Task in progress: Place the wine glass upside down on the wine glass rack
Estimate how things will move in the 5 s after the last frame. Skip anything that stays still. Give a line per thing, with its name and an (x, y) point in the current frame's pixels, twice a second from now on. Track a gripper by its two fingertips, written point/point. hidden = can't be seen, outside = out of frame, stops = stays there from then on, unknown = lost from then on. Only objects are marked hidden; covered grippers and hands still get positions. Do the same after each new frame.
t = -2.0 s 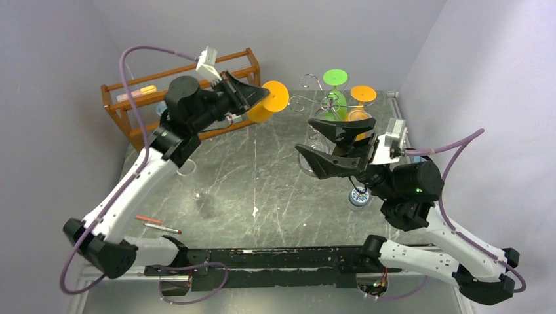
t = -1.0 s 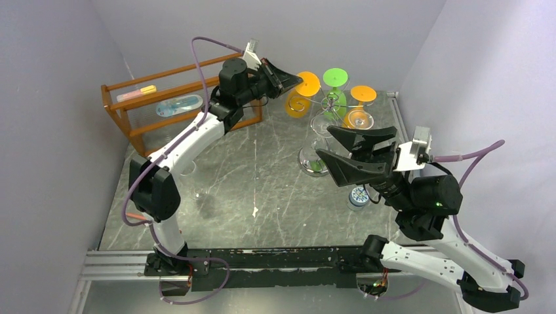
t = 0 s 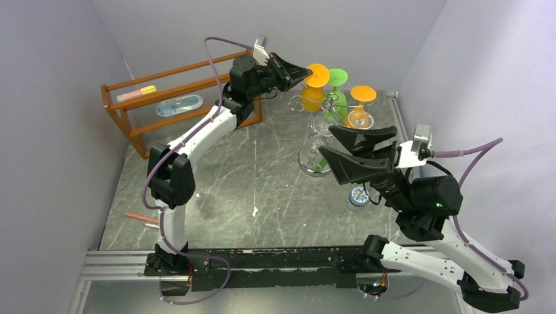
orange plastic wine glass: (314, 92) (310, 89) (305, 87) (295, 98) (301, 101) stops
clear wine glass: (191, 180) (191, 180) (191, 180) (191, 180) (191, 180) (191, 180) (191, 180) (191, 179) (195, 170) (209, 147) (207, 119)
robot's left gripper: (313, 72)/(313, 72) (308, 68)/(308, 68) (304, 67)/(304, 67) (298, 76)/(300, 74) (278, 91)/(286, 84) (214, 132)/(237, 129) (189, 163)/(205, 160) (191, 171)/(203, 168) (202, 170)/(204, 170) (211, 148)/(213, 148) (197, 119)/(198, 119)
robot's right gripper: (321, 145)/(330, 127) (323, 144)/(332, 126) (320, 143)/(329, 125) (319, 143)/(329, 125) (318, 141)/(329, 125) (307, 141)/(319, 128) (293, 142)/(305, 129) (291, 143)/(302, 131) (287, 143)/(298, 132) (284, 138)/(293, 134) (266, 133)/(270, 133)

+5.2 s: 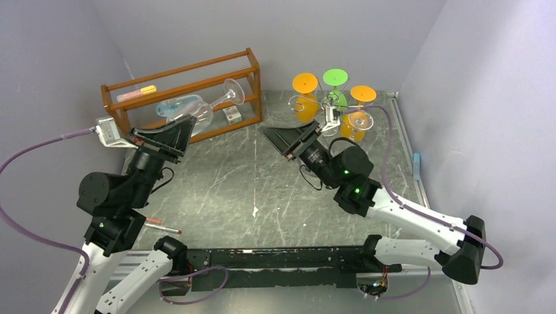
clear wine glass: (205, 110) (204, 105) (208, 107) (211, 110) (214, 112) (233, 123) (260, 144) (252, 177) (243, 182) (237, 175) (235, 174)
robot's left gripper: (191, 115)/(192, 115) (189, 112)/(189, 112) (192, 114)/(193, 114) (195, 116)/(195, 116) (195, 118)/(196, 119) (192, 128)/(209, 137) (200, 133)/(214, 160) (247, 136)/(248, 158) (246, 151)/(243, 171) (249, 153)/(248, 163) (247, 148)/(247, 159)
robot's right gripper: (261, 127)/(263, 129) (233, 107)/(231, 115) (226, 99)/(224, 106) (222, 96)/(221, 101) (217, 96)/(217, 96) (240, 100)/(240, 101) (252, 139)/(253, 138) (244, 172)/(244, 171) (235, 176)/(235, 175) (228, 170)/(228, 169) (227, 166)/(227, 165)

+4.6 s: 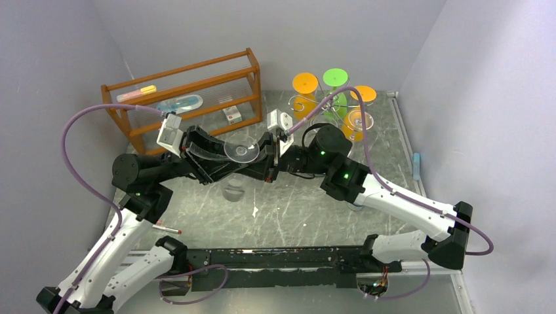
clear wine glass: (236, 173) (235, 174) (234, 174) (235, 171) (242, 168) (243, 165) (244, 167) (245, 168) (247, 169) (247, 165) (259, 153)
robot's left gripper: (247, 151)/(247, 159) (246, 147)/(246, 160) (246, 146)/(246, 157) (247, 151)/(247, 152) (248, 149)/(249, 150) (247, 147)/(247, 149) (248, 151)/(249, 153) (249, 149)/(252, 160) (257, 154)/(258, 164) (257, 161)/(257, 163) (264, 149)/(265, 150)
robot's right gripper: (228, 167)/(228, 166) (226, 166)/(227, 165) (226, 169)/(226, 168) (225, 166)/(225, 165) (239, 180)/(244, 159) (252, 157)/(259, 149) (250, 140)/(253, 140) (247, 146)/(247, 146) (251, 147)/(251, 147) (253, 142)/(257, 146) (305, 123)/(314, 126)

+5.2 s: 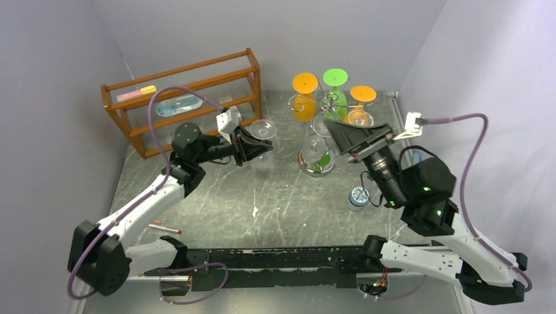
clear wine glass: (263, 149) (286, 133) (298, 127) (300, 125) (300, 122) (300, 121) (298, 119) stops
robot's left gripper: (271, 145)/(271, 146) (298, 124)/(298, 125) (309, 124)/(309, 125) (310, 120)/(311, 121) (310, 114)/(310, 115) (308, 110)/(308, 110) (304, 107)/(305, 107) (302, 105)/(303, 106) (299, 102)/(300, 103) (301, 105)/(302, 106) (303, 107)/(304, 108)
robot's right gripper: (327, 120)/(334, 123) (343, 119)/(350, 122) (340, 120)/(347, 123) (337, 121)/(345, 125) (335, 123)/(342, 126) stops

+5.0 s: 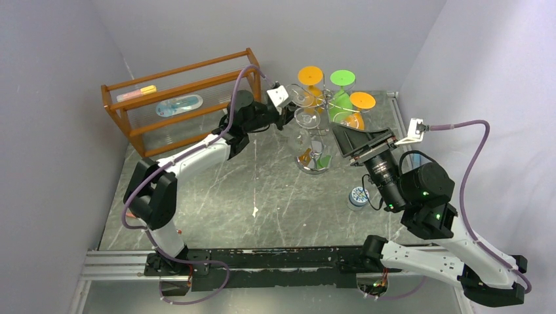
clear wine glass: (297, 116) (296, 115) (294, 112) (292, 112) (291, 110) (289, 110) stops
robot's left gripper: (303, 108)/(303, 109) (301, 106)/(302, 107) (299, 101)/(300, 102) (298, 100)/(299, 101) (297, 98)/(298, 99) (294, 97)/(295, 98) (290, 97)/(291, 98) (288, 95)/(289, 96) (290, 103)/(291, 104) (285, 101)/(292, 110) (249, 107)/(268, 116)
robot's right gripper: (332, 123)/(339, 126) (330, 123)/(337, 126) (328, 123)/(335, 126) (323, 122)/(331, 125) (314, 122)/(324, 125) (314, 123)/(323, 125) (314, 124)/(324, 126) (315, 124)/(324, 126) (314, 125)/(323, 127) (317, 125)/(326, 127) (330, 133)/(349, 139)

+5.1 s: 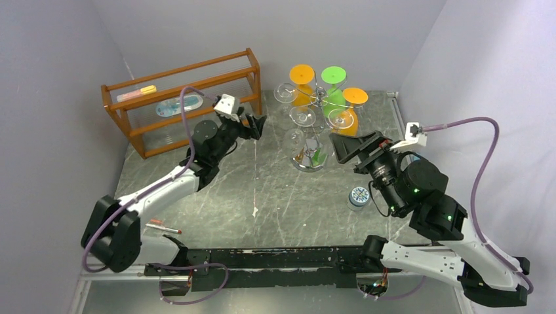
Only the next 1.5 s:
robot's left gripper: (244, 108)/(265, 115) (199, 120)/(226, 119) (153, 129)/(185, 130) (149, 139)/(182, 141)
robot's right gripper: (333, 134)/(353, 140) (358, 145)/(386, 155) (383, 143)/(410, 152) (384, 142)/(410, 151)

